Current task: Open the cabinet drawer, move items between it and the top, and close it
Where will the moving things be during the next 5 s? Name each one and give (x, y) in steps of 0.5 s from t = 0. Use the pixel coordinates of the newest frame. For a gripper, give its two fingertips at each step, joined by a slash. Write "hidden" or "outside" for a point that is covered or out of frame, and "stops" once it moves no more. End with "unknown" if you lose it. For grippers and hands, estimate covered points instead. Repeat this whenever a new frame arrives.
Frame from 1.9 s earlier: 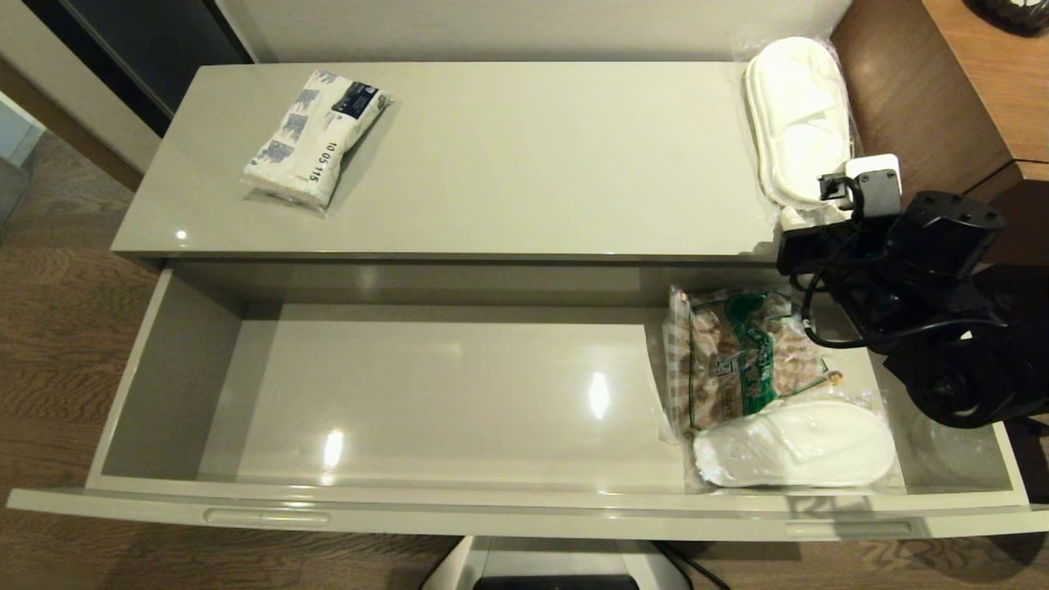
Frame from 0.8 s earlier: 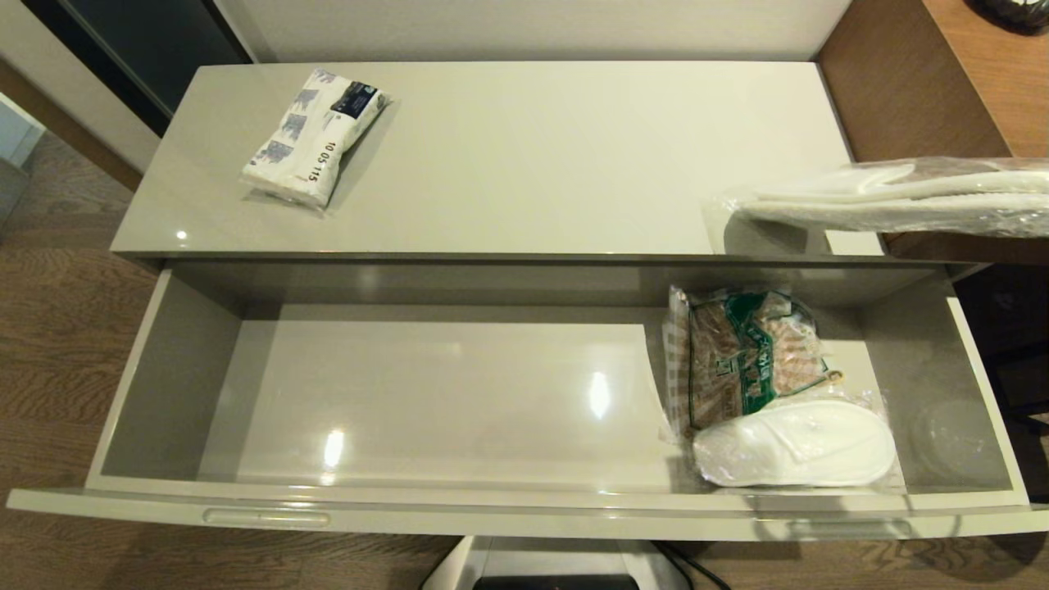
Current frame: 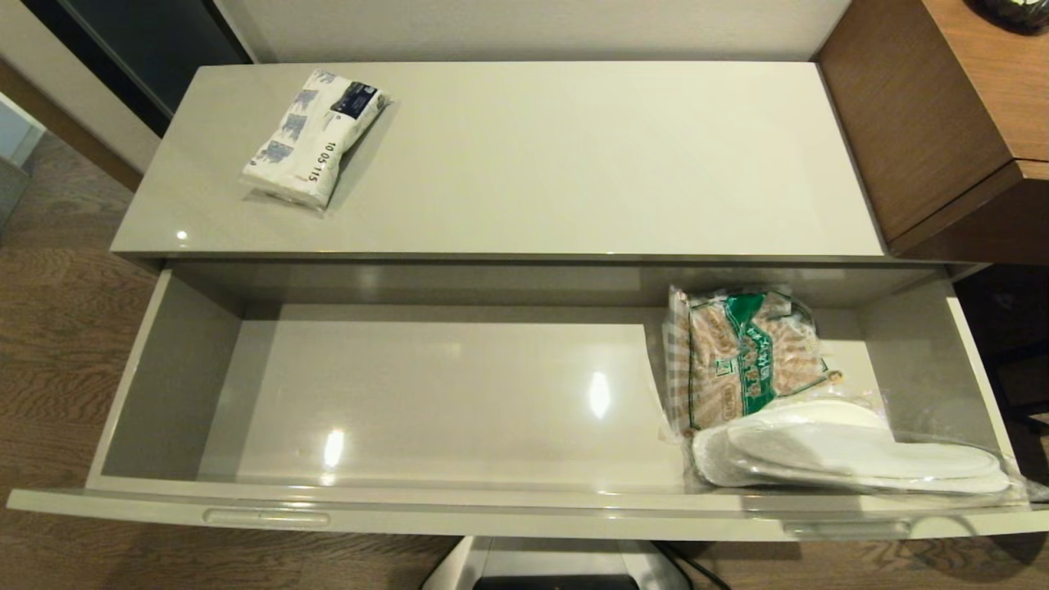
wrapped white slippers: (874, 461) (850, 457) stops

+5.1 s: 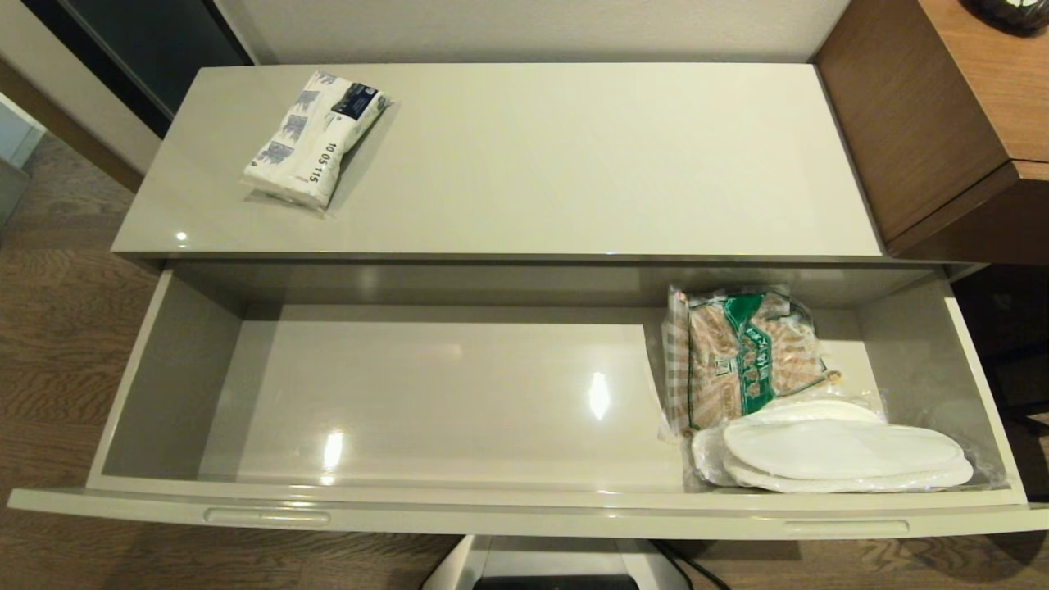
white and blue tissue pack: (316, 139) (316, 139) (316, 139) (316, 139) (316, 139) (316, 139) (316, 139) (316, 139) (314, 138) (304, 133) (288, 128)
robot's left gripper: outside outside outside (184, 314)/(188, 314) (308, 231)/(333, 227) (243, 168)/(314, 163) (248, 132)/(336, 150) (298, 147)/(380, 178) (284, 148)/(367, 177) (268, 159)/(319, 175) (288, 167)/(292, 168)

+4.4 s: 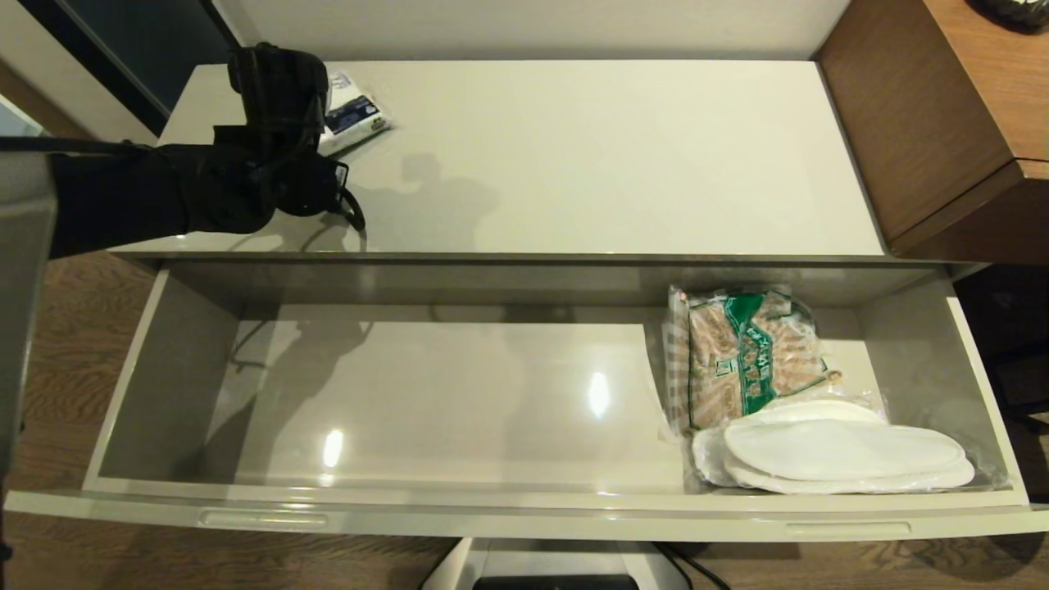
robot's left gripper: (263, 157)/(325, 176) (289, 167)/(293, 168) (278, 158)/(282, 159) (208, 192)/(213, 193) (142, 201)/(202, 218) (233, 157)/(312, 190) (244, 133)/(323, 177) (229, 128)/(311, 176) (235, 129)/(315, 172) (248, 144)/(324, 184) (255, 153)/(328, 191)

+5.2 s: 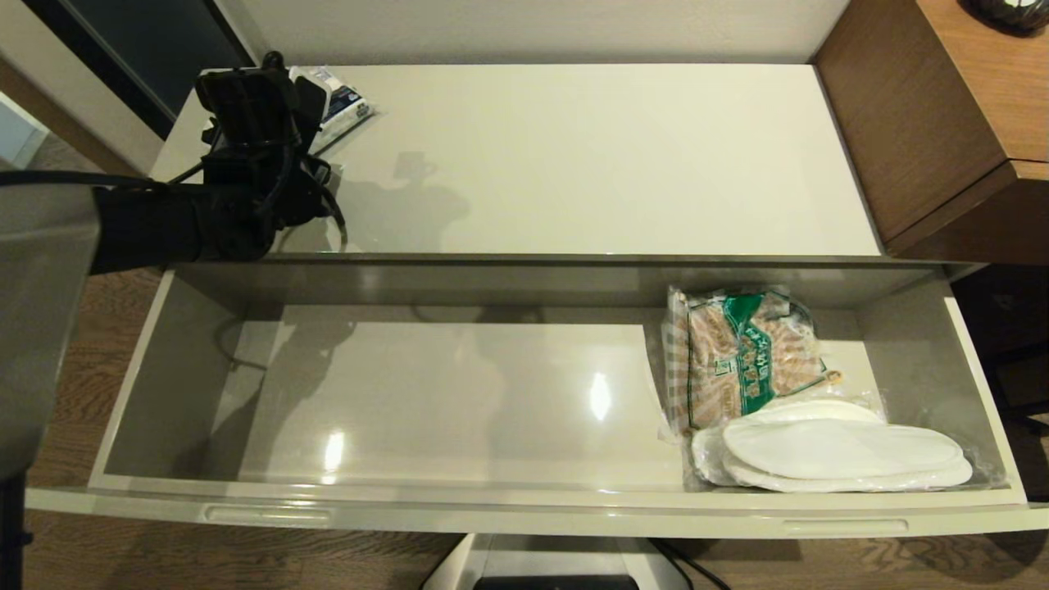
white and blue tissue pack: (288, 128) (288, 127) (278, 122) (227, 98) (118, 140) (167, 440) (252, 442) (297, 441) (305, 446) stops
robot's left gripper: (257, 158)/(330, 195) (270, 166)/(315, 191) (283, 169)/(293, 174) (215, 110)/(229, 117) (12, 162)/(36, 170) (123, 506)/(142, 503) (246, 472)/(261, 470) (284, 443)/(324, 437) (222, 485)/(310, 475) outside outside

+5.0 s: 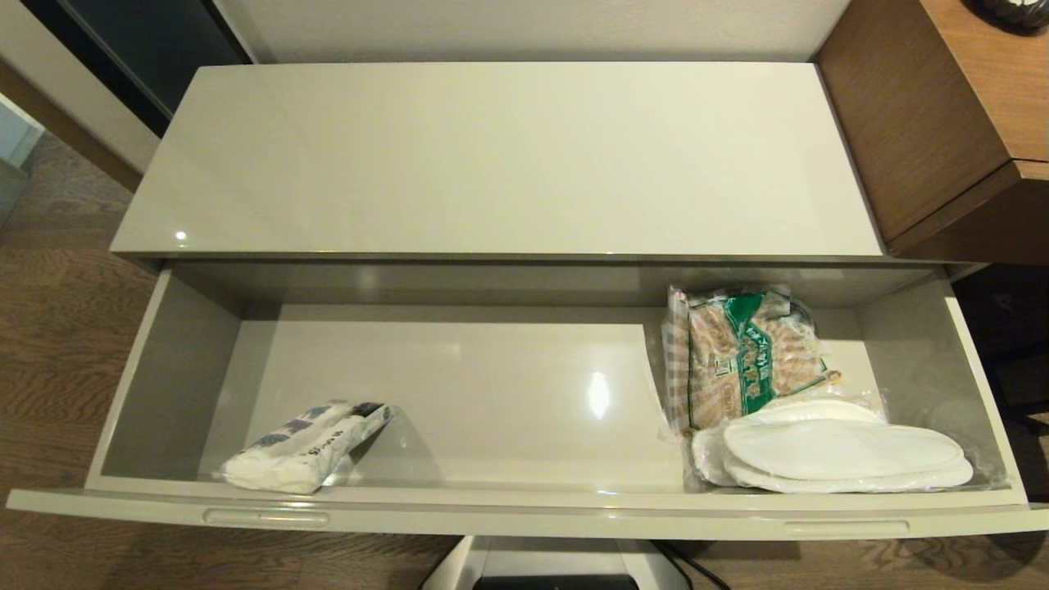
wrapped white slippers: (847, 456) (847, 456) (847, 456) (847, 456) (847, 456) (847, 456) (847, 456) (847, 456) (847, 456) (846, 449) (839, 419)
white and blue tissue pack: (305, 446) (305, 446) (305, 446) (305, 446) (305, 446) (305, 446) (305, 446) (305, 446) (305, 446) (306, 440) (312, 410)
glossy beige cabinet drawer: (547, 402) (547, 402) (547, 402) (547, 402) (547, 402) (547, 402) (547, 402) (547, 402) (547, 402) (548, 397) (550, 375)
robot's left gripper: outside outside outside outside outside outside (65, 540)/(68, 538) outside/(149, 588) outside outside outside

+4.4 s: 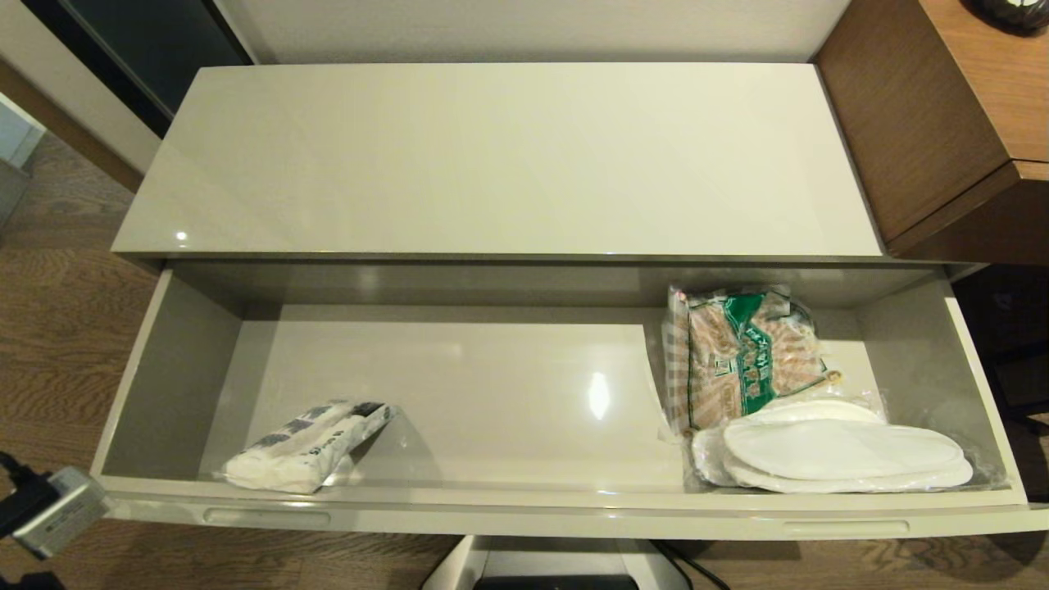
wrapped white slippers: (847, 456) (841, 425) (834, 394) (826, 360) (805, 284) hidden hidden hidden hidden hidden hidden
white and blue tissue pack: (305, 446) (311, 416) (317, 387) (323, 354) (328, 275) hidden hidden hidden hidden hidden hidden
glossy beige cabinet drawer: (547, 402) (550, 379) (552, 357) (554, 333) (557, 292) (554, 283) stops
robot's left gripper: outside outside (282, 543)/(285, 544) (319, 408)/(321, 408) (321, 294)/(323, 291) (207, 319)/(210, 315) outside outside outside outside outside

